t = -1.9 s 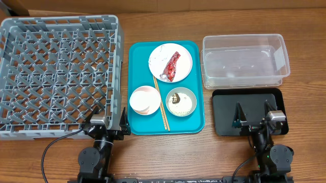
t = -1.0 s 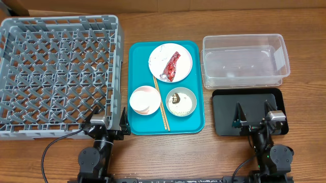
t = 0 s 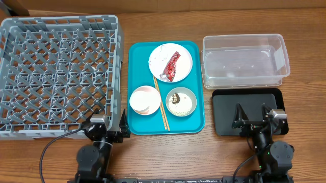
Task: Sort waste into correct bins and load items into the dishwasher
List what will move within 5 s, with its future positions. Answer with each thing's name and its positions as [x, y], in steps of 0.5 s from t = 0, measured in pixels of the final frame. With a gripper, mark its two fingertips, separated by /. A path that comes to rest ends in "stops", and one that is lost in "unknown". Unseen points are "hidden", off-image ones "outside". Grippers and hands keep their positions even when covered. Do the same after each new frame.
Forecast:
red foil wrapper: [171, 67] [171, 67] [171, 67] [171, 67] [171, 67] [168, 67] [168, 68] [170, 67] [182, 66] [216, 51] hidden
robot's left gripper: [98, 110]/[125, 110] [90, 113]/[119, 110] [91, 111]/[119, 108] [72, 121]/[98, 110] stops
robot's right gripper: [238, 104]/[262, 104] [241, 84]/[268, 88] [218, 55]/[241, 56] [167, 50]/[189, 48] [161, 73]/[175, 72] [175, 65]/[175, 65] [161, 47]/[177, 49] [159, 61]/[173, 63] [175, 67]/[175, 67] [214, 40]/[214, 40] [198, 21]/[216, 31]

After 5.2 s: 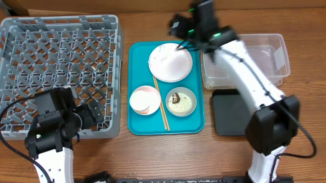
crumpled white napkin: [159, 57] [159, 57] hidden hidden [226, 60] hidden hidden [225, 70] stops
robot's right gripper: [165, 26]/[185, 32] [153, 47]/[170, 49] [165, 57]/[165, 57] [191, 42]/[191, 42] [234, 54]/[238, 57] [237, 59]/[259, 69] [203, 83]/[228, 84] [168, 103]/[183, 99] [167, 112]/[173, 110] [169, 113]/[171, 112] [170, 114]/[173, 113]

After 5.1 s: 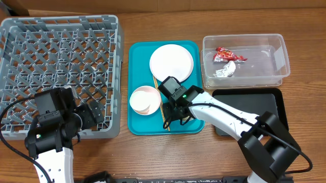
grey bowl: [182, 105] [194, 102] [206, 99] [219, 98] [231, 103] [240, 100] [246, 98] [239, 100] [226, 91] [180, 59] [175, 68]
brown food scrap: hidden hidden hidden hidden [236, 108] [243, 114] [246, 116] [246, 116] [246, 116] hidden hidden
white rice: hidden hidden hidden [221, 102] [236, 112] [240, 117] [240, 115] [241, 115] stops
robot's right gripper: [170, 114]/[173, 114] [173, 114]/[174, 113] [179, 101]/[179, 101] [211, 88]/[212, 88] [232, 96]/[232, 96] [246, 92]/[246, 92] [270, 90]/[270, 90] [245, 92]/[245, 92] [220, 84]/[220, 84] [171, 67]/[171, 67] [165, 74]/[166, 73]

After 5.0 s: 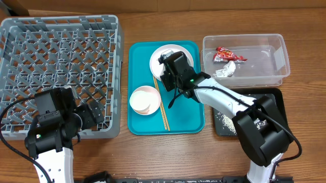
white cup: [141, 101] [141, 101] [141, 101] [149, 94] [162, 82] [176, 70] [175, 70] [166, 77] [166, 76] [123, 85] [80, 94]
robot's left gripper: [73, 121]/[99, 109] [73, 120]/[99, 109] [75, 119]/[100, 108] [75, 119]/[100, 108] [93, 100]/[117, 95] [147, 72]/[164, 80] [165, 66]/[171, 83] [171, 72]/[175, 88] [172, 74]/[174, 86] [149, 72]/[155, 77] [75, 95]/[88, 86]
robot's right gripper: [165, 74]/[166, 73] [162, 71]/[172, 66] [146, 100]/[156, 97] [153, 103]/[153, 103] [183, 67]/[183, 67] [195, 67]/[195, 67] [180, 76]/[180, 76] [173, 81]/[173, 81] [173, 80]/[173, 80] [202, 75]/[209, 78] [246, 77]/[256, 81]

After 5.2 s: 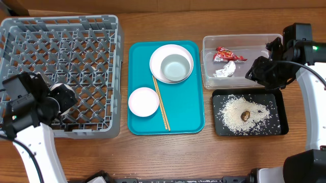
white cup: [63, 98] [67, 102] [71, 106] stops
pink bowl: [144, 102] [144, 102] [144, 102] [143, 100] [142, 98] [137, 93] [116, 78] [95, 63] [78, 53] [75, 59] [72, 65]
robot's left gripper: [57, 106]/[72, 95] [60, 109]/[76, 96] [58, 88]/[81, 73] [129, 83]/[154, 85] [152, 107]/[158, 108] [155, 93]/[155, 93] [109, 53]/[109, 53] [85, 52]/[85, 52] [77, 54]/[77, 54] [62, 74]/[66, 65] [98, 49]/[116, 52]
robot's right gripper: [246, 77]/[257, 81] [246, 78]/[257, 82] [246, 78]/[257, 82] [246, 78]/[257, 82] [246, 79]/[257, 83] [246, 79]/[257, 84] [246, 80]/[257, 84] [246, 81]/[257, 85] [246, 81]/[257, 85] [246, 82]/[257, 86] [254, 86]/[271, 92]

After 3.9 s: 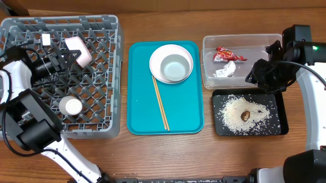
grey bowl: [175, 68] [175, 68] [175, 68] [175, 68] hidden hidden [146, 58] [105, 36] [95, 42] [87, 52] [86, 57]
pink bowl: [78, 51] [75, 58] [72, 64] [70, 69] stops
white plate: [171, 64] [171, 64] [171, 64] [171, 64] [171, 64] [168, 65] [164, 67] stops
robot's left gripper: [80, 51]/[80, 51] [63, 75]/[66, 66] [80, 50]/[97, 51] [157, 55]/[176, 67] [172, 76]/[185, 84] [173, 80]/[173, 80] [160, 60]/[160, 60] [107, 35]/[107, 35] [92, 39]/[92, 39] [70, 49]/[69, 43] [50, 49]/[56, 39]
robot's right gripper: [246, 81]/[257, 85] [246, 82]/[257, 86] [253, 86]/[269, 92] [255, 86]/[273, 93] stops

